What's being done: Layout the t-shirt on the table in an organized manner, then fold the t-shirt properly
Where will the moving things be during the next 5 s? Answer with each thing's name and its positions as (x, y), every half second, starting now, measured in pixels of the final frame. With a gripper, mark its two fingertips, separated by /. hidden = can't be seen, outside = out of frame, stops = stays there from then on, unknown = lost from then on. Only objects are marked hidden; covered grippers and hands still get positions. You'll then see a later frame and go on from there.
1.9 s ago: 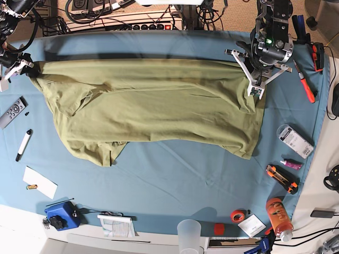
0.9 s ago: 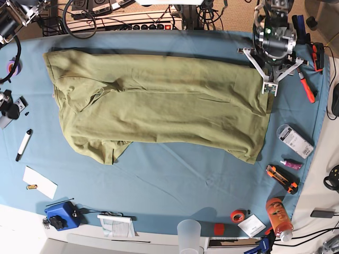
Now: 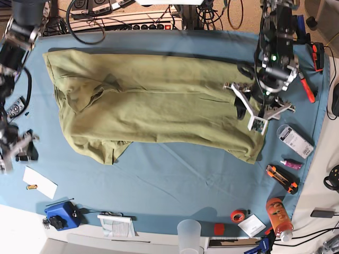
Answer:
olive green t-shirt: (158, 104) (158, 104) (158, 104) (158, 104) (158, 104) (158, 104) (158, 104) (158, 104) (157, 105) (154, 109) (149, 114)
robot's left gripper: (257, 125)/(241, 121) (257, 125)/(242, 121) (257, 124)/(242, 120) (257, 124)/(242, 120) (257, 124)/(242, 120) (257, 124)/(242, 120) (257, 124)/(242, 120) (255, 124)/(240, 120) (255, 124)/(240, 120) (255, 124)/(240, 120) (246, 142)/(231, 137)
robot's right gripper: (39, 152)/(31, 153) (76, 173)/(69, 176) (90, 159)/(82, 163) (81, 155)/(81, 155) (77, 168)/(77, 168) (90, 186)/(81, 191) (90, 162)/(81, 167) (88, 146)/(80, 151) (86, 149)/(85, 149) (75, 168)/(74, 168) (62, 167)/(61, 167)

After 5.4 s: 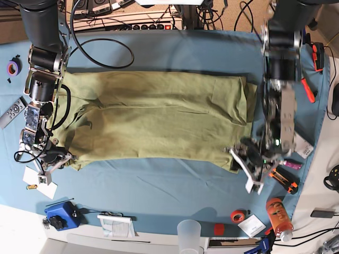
olive green t-shirt: (146, 118) (146, 118) (146, 119) (147, 120) (147, 120) (148, 118) (149, 115) (147, 110) (145, 105) (146, 101) (146, 100)
robot's left gripper: (246, 174)/(232, 172) (246, 170)/(234, 169) (231, 169)/(226, 168) (242, 172)/(240, 172) (235, 168)/(234, 168) (238, 170)/(237, 170) (237, 155)/(236, 155) (246, 141)/(245, 141) (245, 119)/(244, 118) (256, 115)/(254, 114) (262, 115)/(248, 113)
robot's right gripper: (65, 162)/(64, 162) (65, 162)/(64, 161) (65, 161)/(65, 161) (61, 172)/(61, 172) (62, 172)/(61, 172) (56, 160)/(55, 160) (51, 152)/(50, 152) (54, 147)/(54, 147) (49, 121)/(48, 121) (48, 107)/(47, 107) (58, 107)/(50, 107)

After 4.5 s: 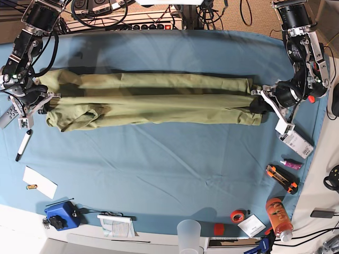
olive green t-shirt: (146, 101) (146, 100) (146, 100) (149, 101) (158, 102) (157, 103) (139, 102) (137, 102) stops
robot's left gripper: (257, 115)/(253, 114) (261, 115)/(248, 114) (259, 108)/(245, 108) (242, 105)/(240, 105) (268, 116)/(266, 116) (245, 113)/(243, 112) (184, 116)/(182, 114) (163, 116)/(151, 106) (180, 133)/(164, 124) (193, 112)/(183, 107) (196, 104)/(187, 99)
robot's right gripper: (48, 107)/(47, 107) (58, 107)/(50, 108) (39, 113)/(32, 111) (32, 111)/(24, 110) (31, 112)/(24, 110) (31, 112)/(24, 110) (31, 112)/(24, 110) (31, 113)/(24, 111) (31, 113)/(24, 111) (34, 117)/(27, 116) (37, 118)/(30, 117)

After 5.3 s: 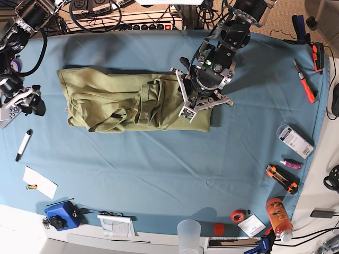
olive green t-shirt: (136, 102) (136, 102) (138, 102) (139, 103) (137, 102) (137, 102) (138, 103) (131, 105) (111, 112) (126, 110) (139, 111)
robot's left gripper: (196, 104)/(187, 99) (196, 104)/(187, 99) (196, 105)/(187, 100) (196, 105)/(187, 100) (196, 104)/(187, 99) (196, 105)/(187, 100) (196, 105)/(187, 100) (187, 99)/(178, 94) (180, 110)/(170, 104) (248, 113)/(237, 112) (273, 111)/(263, 111)
robot's right gripper: (47, 109)/(36, 108) (72, 103)/(63, 101) (96, 106)/(87, 104) (93, 100)/(88, 100) (80, 100)/(70, 101) (82, 102)/(72, 102) (91, 101)/(83, 101) (77, 111)/(76, 110) (57, 125)/(56, 125) (92, 127)/(90, 128) (143, 118)/(142, 119)

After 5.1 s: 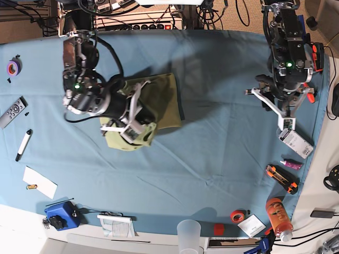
olive green t-shirt: (141, 111) (141, 109) (140, 105) (140, 104) (140, 103) (140, 103) (140, 103) (140, 103) (139, 105) (130, 92) (137, 90)
robot's left gripper: (278, 111)/(267, 111) (280, 111)/(270, 112) (246, 119)/(236, 117) (183, 103)/(174, 96) (168, 112)/(159, 105) (169, 108)/(159, 101) (180, 114)/(156, 105) (177, 100)/(154, 98) (169, 99)/(157, 98) (146, 82)/(144, 82) (161, 80)/(159, 80)
robot's right gripper: (150, 114)/(149, 115) (173, 105)/(168, 113) (132, 143)/(132, 143) (136, 131)/(135, 131) (149, 129)/(149, 129) (149, 128)/(149, 128) (132, 153)/(132, 153) (78, 141)/(77, 141) (79, 115)/(79, 115) (94, 105)/(94, 105) (113, 76)/(113, 76)

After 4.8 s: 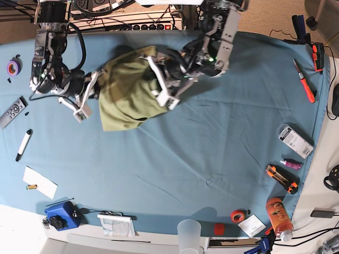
olive green t-shirt: (133, 88) (141, 93) (132, 98) (129, 104) (128, 110) (130, 112) (132, 113) stops
robot's left gripper: (148, 81)/(146, 80) (169, 96)/(167, 95) (153, 122)/(151, 120) (138, 129)/(136, 127) (127, 146)/(121, 136) (159, 174)/(149, 165) (197, 157)/(186, 152) (224, 122)/(212, 117) (246, 103)/(245, 103) (260, 67)/(260, 67) (267, 18)/(267, 18)
robot's right gripper: (105, 88)/(104, 88) (118, 65)/(118, 65) (125, 58)/(125, 58) (125, 59)/(125, 60) (113, 66)/(112, 66) (119, 71)/(119, 71) (133, 113)/(132, 113) (149, 115)/(148, 115) (111, 110)/(111, 110) (90, 54)/(90, 54) (88, 11)/(88, 11)

